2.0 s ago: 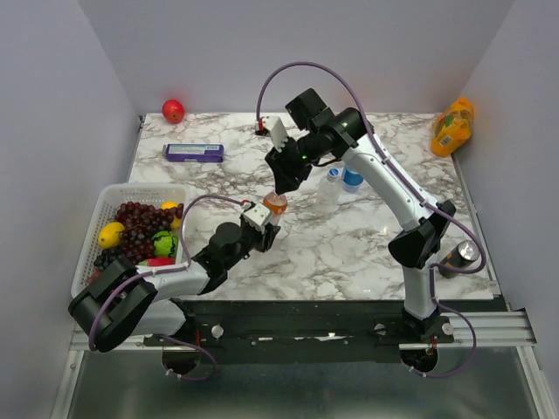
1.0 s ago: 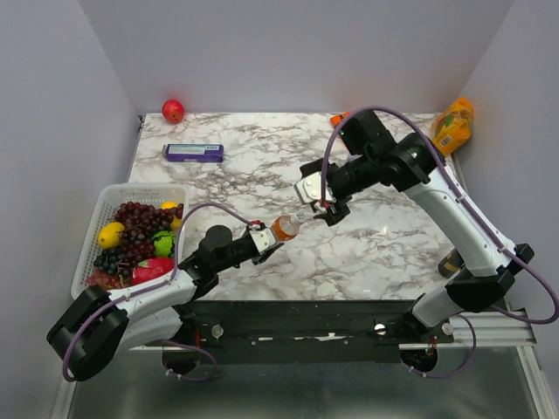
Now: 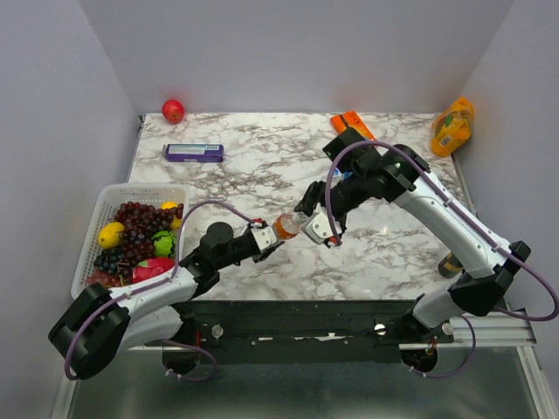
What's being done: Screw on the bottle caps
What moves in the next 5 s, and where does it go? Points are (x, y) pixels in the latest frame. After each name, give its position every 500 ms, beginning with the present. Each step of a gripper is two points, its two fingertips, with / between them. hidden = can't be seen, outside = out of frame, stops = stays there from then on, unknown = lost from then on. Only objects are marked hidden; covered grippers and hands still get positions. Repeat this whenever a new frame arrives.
orange drink bottle: (278, 231) (276, 229) (268, 216) (261, 198) (256, 184) (217, 184) (173, 176) (162, 170) (163, 160) (176, 166) (183, 169)
white bottle cap: (305, 216) hidden (289, 198) (282, 179) (277, 164) hidden hidden hidden hidden (299, 248) (299, 248)
robot's left gripper: (279, 229)/(285, 241) (280, 228)/(285, 240) (261, 211)/(270, 221) (245, 197)/(254, 206) (247, 177)/(258, 185) (228, 190)/(240, 195) (164, 184)/(177, 181) (156, 178)/(171, 175) (166, 166)/(180, 164) (179, 166)/(193, 166) (188, 170)/(201, 171)
robot's right gripper: (309, 225)/(295, 211) (303, 222)/(295, 214) (292, 204)/(288, 194) (283, 188)/(284, 186) (275, 201)/(277, 201) (304, 188)/(306, 179) (297, 249)/(296, 241) (303, 252)/(302, 244) (297, 257)/(295, 236) (289, 212)/(289, 188) (296, 245)/(286, 230)

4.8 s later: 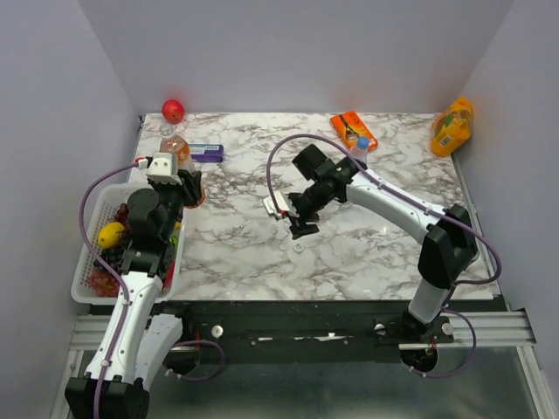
orange drink bottle: (182, 168) (185, 170) (187, 172) (189, 173) (216, 186) (259, 220) (270, 230) (272, 231) (272, 232) (272, 232) (267, 227)
white bottle cap: (299, 248) hidden hidden hidden hidden (295, 193) hidden hidden hidden hidden hidden
robot's left gripper: (186, 169)/(200, 170) (190, 172)/(203, 173) (192, 175)/(205, 177) (193, 176)/(206, 178) (216, 186)/(227, 189) (267, 226)/(273, 236) (278, 227)/(283, 238) (278, 228)/(283, 239) (277, 228)/(282, 240) (278, 228)/(283, 239) (269, 223)/(276, 234)
robot's right gripper: (293, 237)/(284, 218) (302, 254)/(291, 242) (303, 253)/(294, 242) (302, 253)/(295, 245) (296, 238)/(292, 230) (301, 200)/(297, 189) (293, 209)/(287, 199) (294, 213)/(287, 204) (295, 218)/(288, 209) (295, 221)/(288, 212) (289, 218)/(282, 208)

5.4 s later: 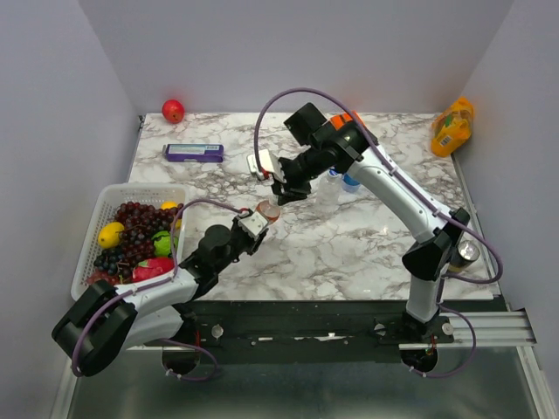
orange drink bottle: (260, 221) (256, 216) (255, 215) (255, 214) (254, 205) (262, 207) (266, 217) (266, 215) (258, 208) (263, 210) (266, 213)
white bottle cap: (275, 200) hidden hidden hidden hidden (273, 182) (279, 195) (278, 185) (265, 176) (280, 186) (290, 196)
robot's left gripper: (260, 218)/(269, 227) (251, 217)/(261, 224) (248, 219)/(258, 226) (251, 216)/(261, 222) (252, 205)/(263, 210) (266, 213)/(275, 222) (269, 220)/(277, 229) (268, 216)/(276, 224) (257, 207)/(267, 213) (268, 213)/(274, 224) (268, 216)/(273, 228)
robot's right gripper: (278, 204)/(275, 195) (268, 196)/(270, 190) (269, 199)/(273, 194) (267, 191)/(271, 185) (276, 204)/(287, 180) (293, 206)/(293, 173) (279, 215)/(272, 182) (282, 218)/(275, 186) (298, 222)/(296, 192) (300, 206)/(290, 177) (300, 214)/(286, 188)

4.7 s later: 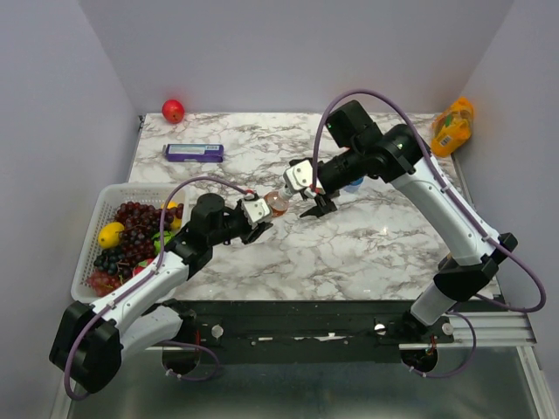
orange drink bottle: (265, 211) (267, 215) (267, 216) (253, 201) (243, 192) (256, 202) (269, 212) (258, 194) (240, 181) (253, 183) (263, 190)
white bottle cap: (287, 192) (292, 199) (292, 201) hidden (281, 184) (294, 193) (307, 203) (290, 177) (279, 168) (278, 163) (281, 158)
robot's left gripper: (268, 213)/(273, 224) (268, 216)/(273, 227) (268, 215)/(273, 226) (242, 196)/(251, 205) (231, 181)/(238, 191) (258, 208)/(263, 220) (266, 213)/(270, 226) (264, 208)/(269, 220) (228, 171)/(235, 180) (237, 182)/(246, 191) (261, 193)/(270, 201)
robot's right gripper: (300, 215)/(287, 187) (296, 211)/(283, 188) (290, 206)/(284, 195) (275, 184)/(276, 177) (274, 174)/(278, 174) (319, 217)/(311, 192) (305, 211)/(297, 191) (297, 204)/(293, 193) (277, 171)/(279, 170) (292, 159)/(295, 150) (284, 158)/(289, 140)

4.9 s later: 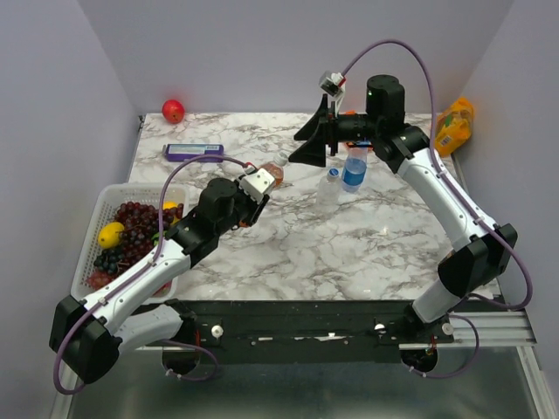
orange drink bottle: (262, 189) (265, 190) (268, 178) (263, 179) (267, 181) (269, 179) (275, 185) (277, 189) (276, 192) (277, 186) (280, 183)
white bottle cap: (281, 158) hidden hidden (268, 140) hidden hidden (278, 154) (277, 163) (276, 170) (276, 168) hidden
robot's left gripper: (257, 193)/(267, 202) (266, 194)/(275, 202) (268, 183)/(278, 187) (260, 186)/(271, 191) (270, 187)/(280, 193) (274, 184)/(284, 190) (235, 190)/(261, 208) (196, 194)/(226, 206) stops
robot's right gripper: (289, 158)/(293, 139) (277, 154)/(279, 145) (269, 133)/(273, 130) (272, 123)/(285, 116) (265, 140)/(271, 130) (267, 140)/(269, 137) (269, 151)/(272, 144) (271, 172)/(273, 164) (271, 176)/(273, 167) (268, 177)/(271, 164) (265, 176)/(270, 161)

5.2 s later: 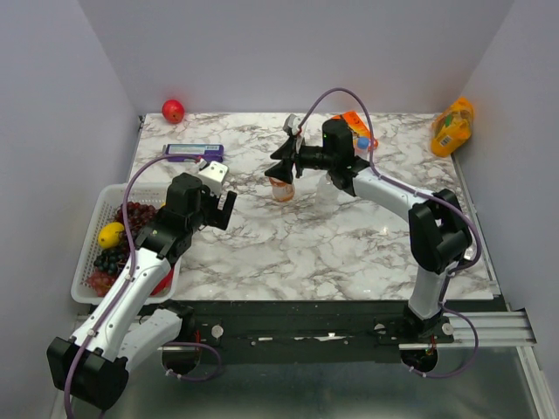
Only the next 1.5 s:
orange drink bottle: (282, 183) (292, 186) stops

